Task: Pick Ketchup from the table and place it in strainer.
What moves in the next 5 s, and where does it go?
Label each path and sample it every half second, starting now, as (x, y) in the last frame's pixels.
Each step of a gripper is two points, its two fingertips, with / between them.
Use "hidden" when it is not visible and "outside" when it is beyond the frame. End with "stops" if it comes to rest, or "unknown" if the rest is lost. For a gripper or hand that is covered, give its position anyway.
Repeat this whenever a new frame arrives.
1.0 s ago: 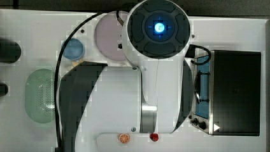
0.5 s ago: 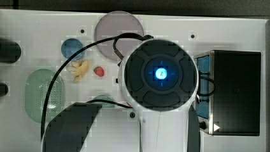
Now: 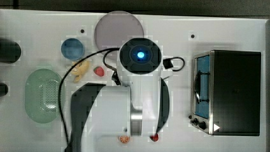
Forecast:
red ketchup bottle: hidden hidden (130, 87) (130, 87) (131, 85) (133, 81) (132, 69) (101, 69) (61, 83) (43, 85) (50, 92)
gripper: (147, 92)/(123, 82) (145, 91)/(125, 91) (144, 85)/(125, 87) (141, 88)/(123, 90) (138, 96)/(124, 97) (139, 96)/(126, 97) (139, 82)/(122, 84) (106, 84)/(88, 86) (60, 97)/(43, 99) (39, 100)/(23, 99) (52, 105)/(31, 103)

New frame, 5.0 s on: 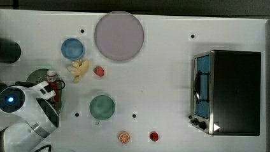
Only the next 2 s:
gripper: (52, 105)/(31, 102) (54, 82)/(29, 77) (111, 70)/(89, 54) (164, 86)/(146, 62) (162, 86)/(144, 62)

